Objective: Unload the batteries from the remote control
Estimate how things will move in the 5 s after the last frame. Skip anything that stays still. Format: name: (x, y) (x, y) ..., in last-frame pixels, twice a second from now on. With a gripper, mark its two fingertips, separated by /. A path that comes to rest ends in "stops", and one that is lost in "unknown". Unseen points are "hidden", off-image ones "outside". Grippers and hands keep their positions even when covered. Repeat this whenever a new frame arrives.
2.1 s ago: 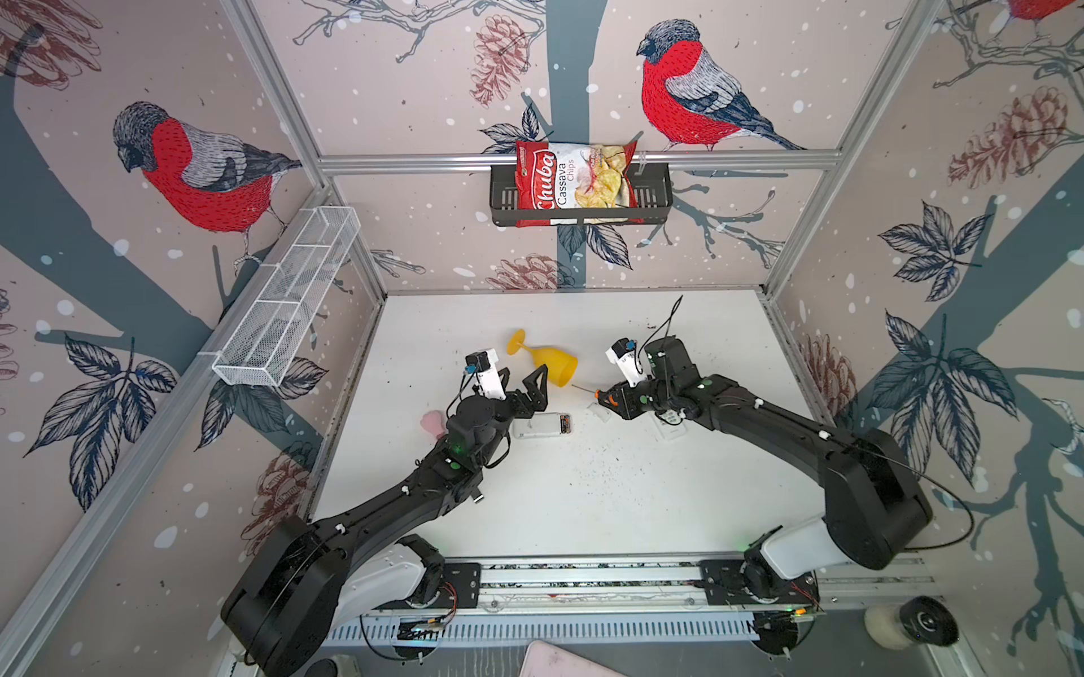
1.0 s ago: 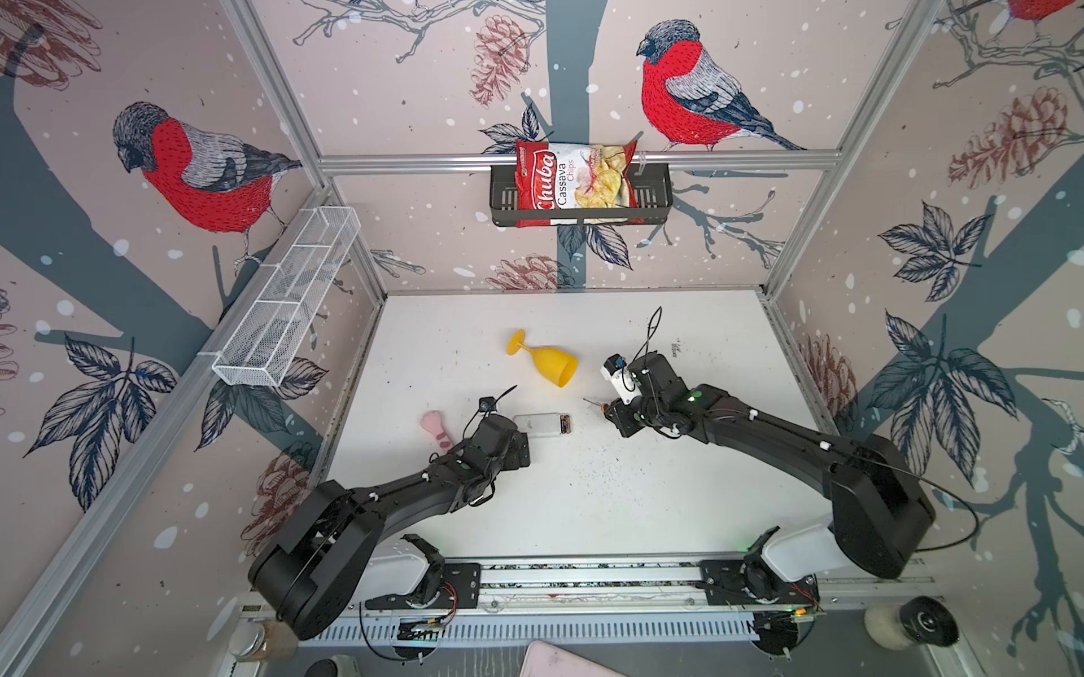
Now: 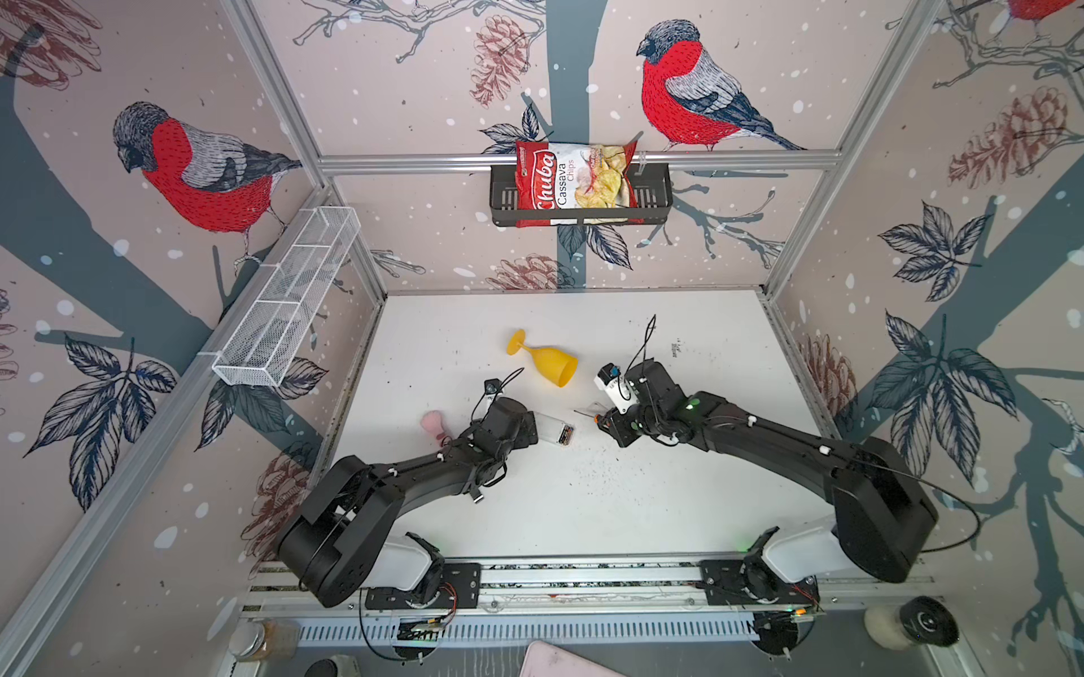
orange and black screwdriver: (600, 418) (597, 435) (595, 440) (594, 439) (594, 440) (594, 440) (594, 441) (593, 440) (590, 429) stops
robot's left gripper: (493, 423)/(530, 417) (502, 416)/(535, 413) (507, 416)/(538, 413) (512, 420)/(538, 418) (516, 419)/(540, 417) (517, 417)/(540, 416) (517, 417)/(540, 416) (516, 416)/(539, 415) (514, 410)/(536, 407) stops
robot's right gripper: (599, 426)/(605, 422) (594, 442)/(600, 438) (594, 449)/(600, 444) (593, 448)/(599, 442) (593, 449)/(599, 443) (592, 450)/(597, 444) (594, 450)/(600, 445) (595, 449)/(601, 444) (587, 435)/(593, 430) (583, 432)/(589, 427) (593, 431)/(598, 427)

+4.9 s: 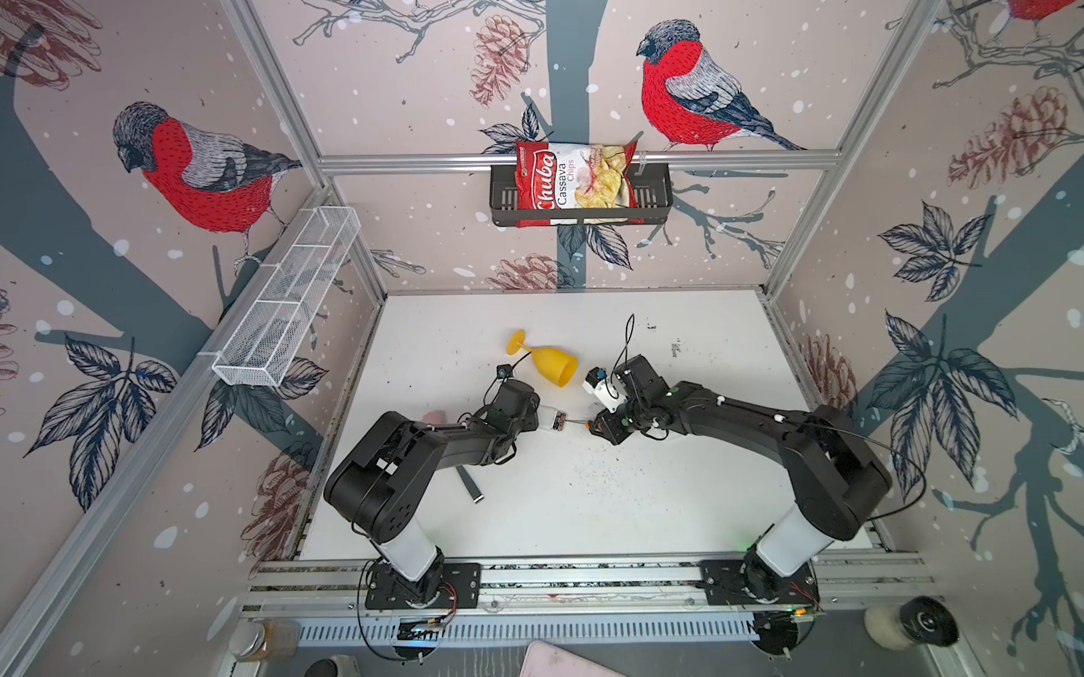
orange and black screwdriver: (588, 425) (596, 410) (593, 414) (593, 407) (600, 396) (605, 399) (609, 405) (597, 417) (591, 423) stops
robot's left gripper: (511, 408)/(533, 405) (503, 398)/(540, 392) (485, 397)/(522, 389) (481, 400)/(518, 391) (480, 401)/(518, 392) (483, 406)/(520, 398) (486, 407)/(522, 399) (497, 410)/(530, 404) (501, 412)/(532, 407) stops
robot's right gripper: (592, 431)/(597, 427) (599, 416)/(604, 413) (599, 423)/(603, 418) (600, 422)/(604, 415) (603, 404)/(607, 400) (607, 409)/(610, 408) (613, 411)/(617, 411) (602, 426)/(607, 426) (592, 428)/(597, 428) stops

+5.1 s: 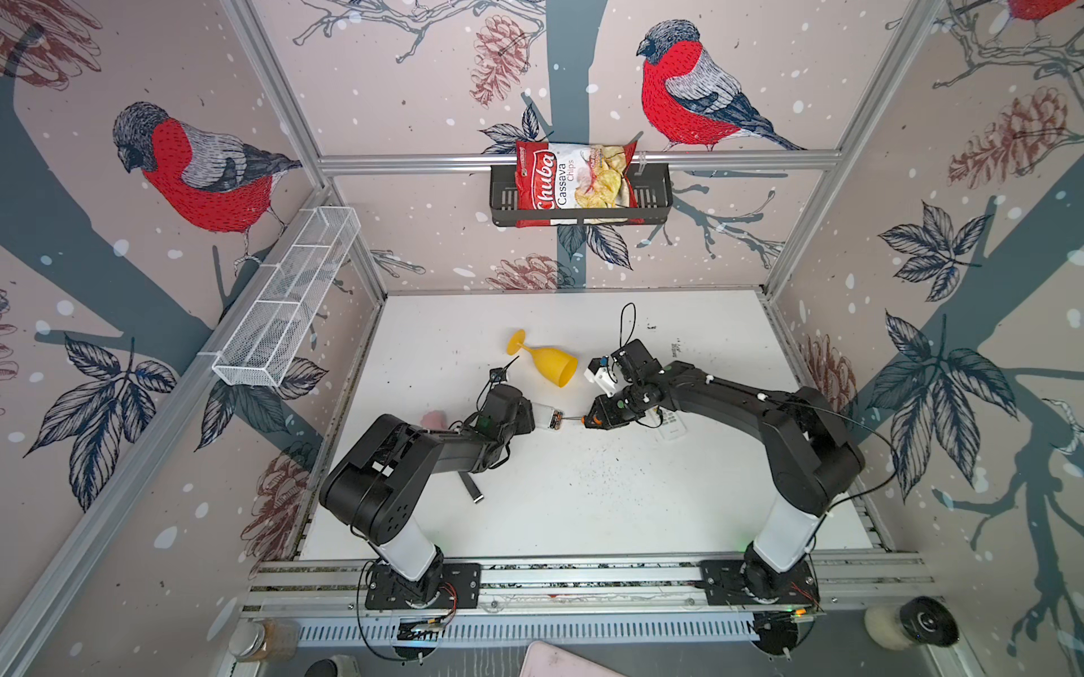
small black battery: (557, 420) (553, 451) (543, 484) (537, 503) stops
small black battery: (552, 418) (554, 418) (557, 415) (560, 415) (562, 415) (562, 414) (560, 411) (557, 400) (555, 389) (552, 379) (553, 379)
robot's right gripper: (585, 426)/(590, 425) (580, 425)/(586, 424) (583, 417)/(588, 415) (583, 414)/(588, 413) (587, 419)/(592, 418) (592, 423)/(598, 421) (586, 425)/(592, 423) (585, 420)/(590, 419) (585, 413)/(590, 412) (595, 404)/(600, 403) (677, 386)/(684, 388)

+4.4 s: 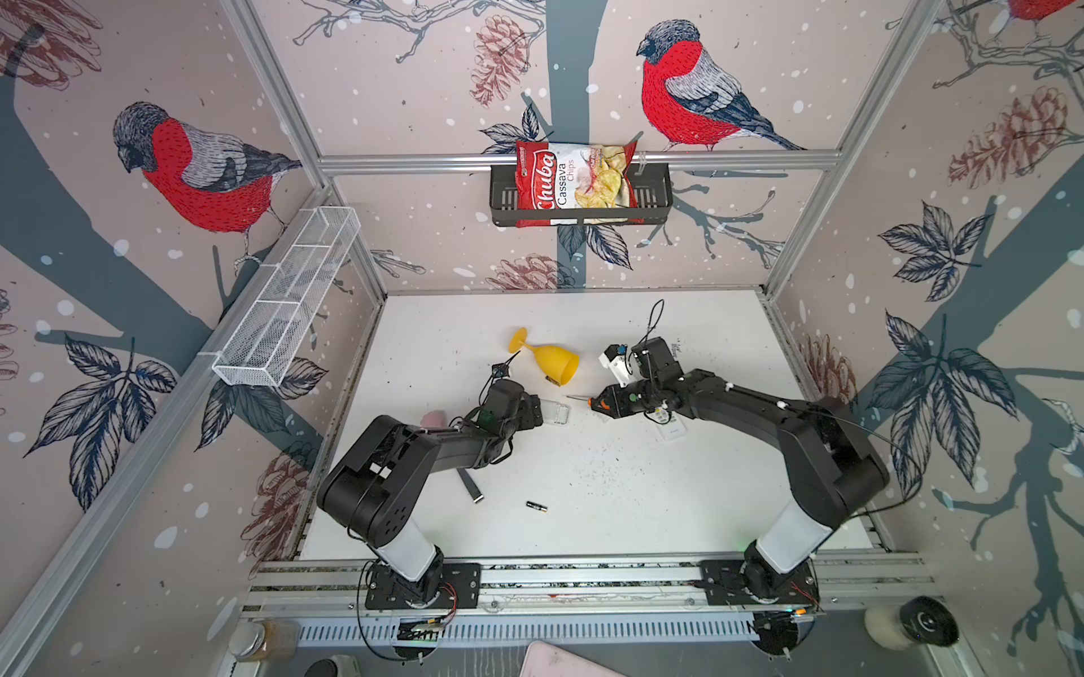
orange and black screwdriver: (593, 401) hidden hidden hidden hidden (696, 405) stops
white remote with display and buttons: (662, 413) (662, 413) (662, 413) (662, 413) (662, 413) (662, 413) (661, 414) (658, 416) (637, 387) (614, 355) (601, 356)
robot's left gripper: (507, 406)/(539, 401) (499, 396)/(536, 391) (493, 389)/(530, 384) (499, 388)/(535, 387) (503, 390)/(539, 389) (505, 396)/(541, 395) (506, 396)/(541, 396) (509, 392)/(543, 391) (531, 376)/(557, 380) (562, 355)/(578, 367) (583, 337)/(590, 355)
robot's right gripper: (592, 407)/(597, 406) (667, 385)/(674, 387) (690, 398)/(698, 401) (687, 404)/(706, 411) (646, 389)/(684, 390) (633, 398)/(667, 393) (639, 397)/(665, 393) (638, 397)/(655, 394) (615, 363)/(631, 361) (595, 323)/(603, 319) (588, 320)/(589, 314)

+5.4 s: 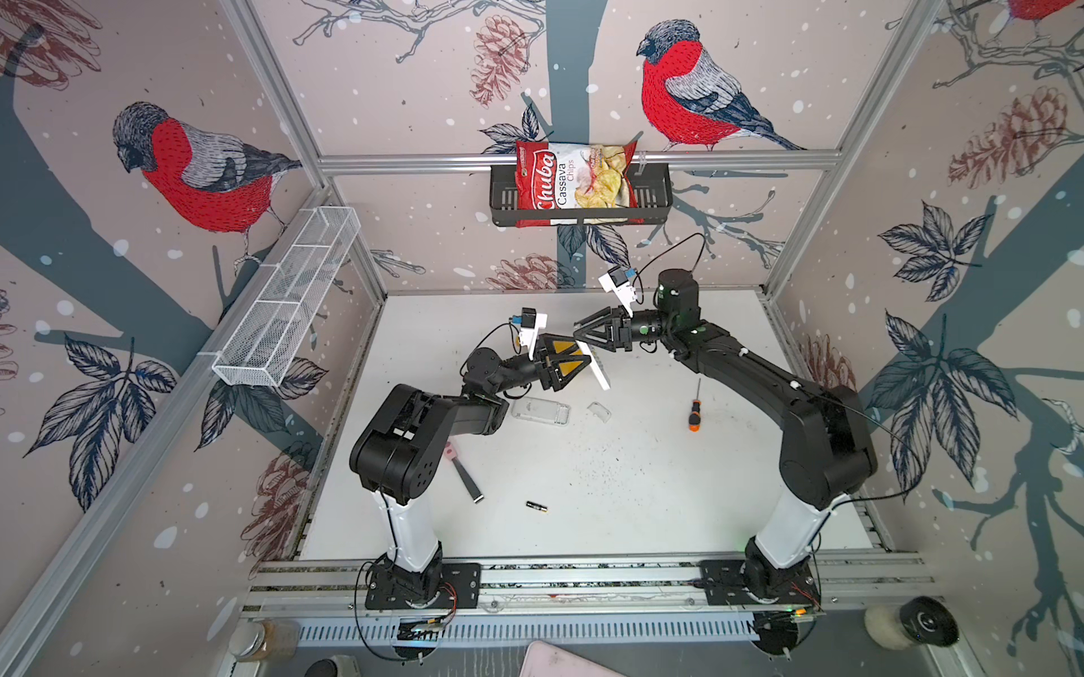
white remote with display and buttons: (593, 364) (587, 367) (585, 367) (575, 362) (536, 382) (495, 411) (491, 430) (491, 438) (490, 442) (491, 443) hidden
robot's left gripper: (582, 340)/(590, 358) (584, 343)/(588, 357) (584, 345)/(588, 356) (572, 347)/(581, 354) (522, 356)/(540, 352) (478, 389)/(500, 383) (476, 415)/(499, 410) (479, 424)/(501, 421) (473, 432)/(505, 427) (479, 448)/(514, 441) (504, 451)/(539, 446)
robot's right gripper: (574, 335)/(575, 328) (566, 341)/(566, 334) (565, 342)/(566, 332) (585, 325)/(593, 317) (597, 312)/(620, 309) (587, 318)/(614, 315) (578, 324)/(603, 319) stops

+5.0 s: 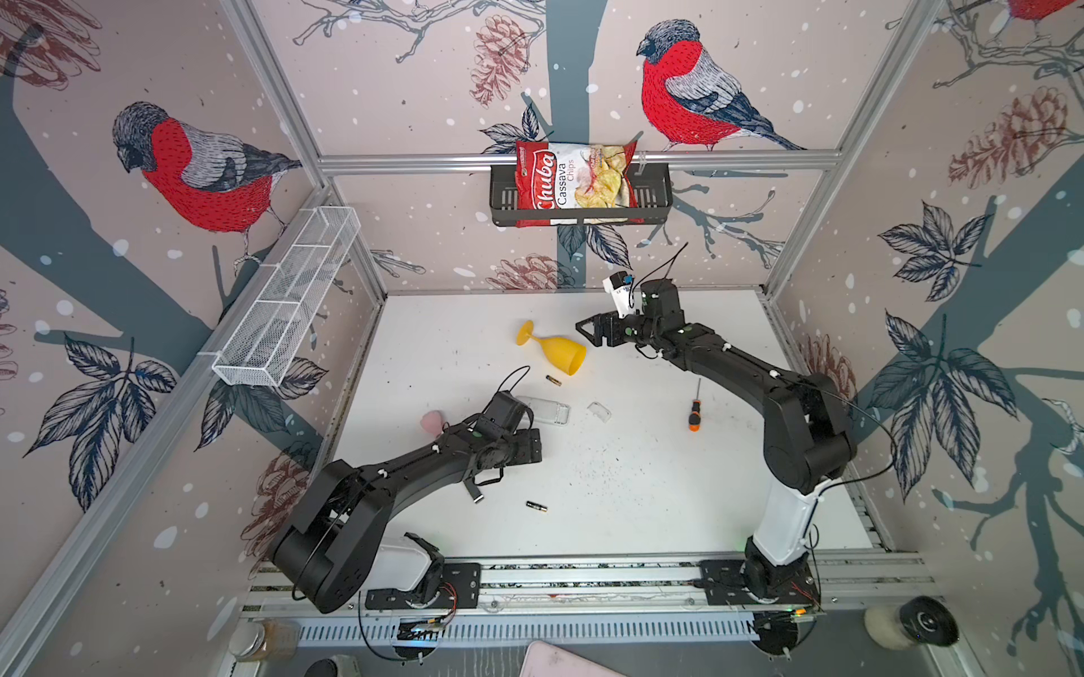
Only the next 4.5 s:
robot's left gripper: (504, 451)/(539, 446) (510, 400)/(550, 405) (502, 397)/(530, 425) (489, 416)/(506, 451) (472, 424)/(487, 459) (470, 425)/(483, 458) (472, 430)/(484, 460) (473, 436)/(482, 457) (477, 434)/(486, 453) (490, 432)/(497, 451)
robot's right gripper: (576, 326)/(599, 320) (580, 330)/(605, 322) (599, 320)/(625, 312) stops

